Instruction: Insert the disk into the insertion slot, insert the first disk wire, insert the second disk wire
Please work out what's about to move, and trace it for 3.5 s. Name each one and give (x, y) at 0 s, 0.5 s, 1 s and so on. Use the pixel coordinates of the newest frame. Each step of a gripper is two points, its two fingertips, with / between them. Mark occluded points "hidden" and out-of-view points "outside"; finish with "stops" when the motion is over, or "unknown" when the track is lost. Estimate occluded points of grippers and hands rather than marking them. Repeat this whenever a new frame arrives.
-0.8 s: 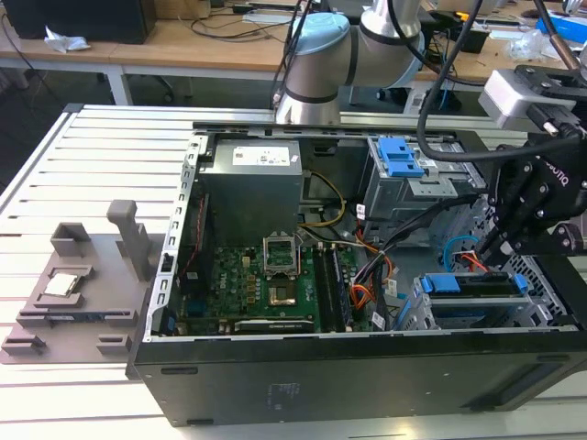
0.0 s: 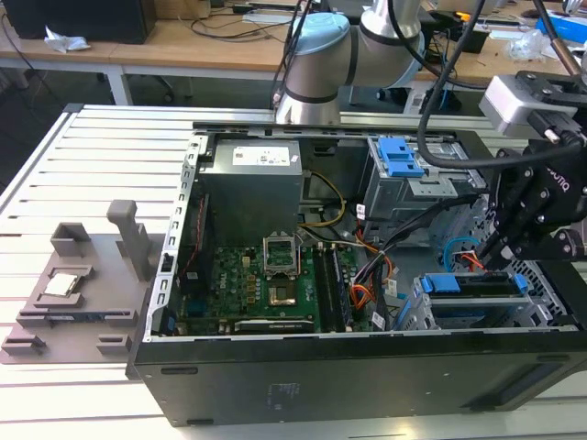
gripper: (486, 256)/(488, 261) (482, 260)/(484, 265) (477, 264)/(479, 269) (475, 266)/(477, 271) (473, 269)/(475, 274) (472, 273)/(474, 278) (471, 272)/(475, 280) (475, 264)/(480, 275)

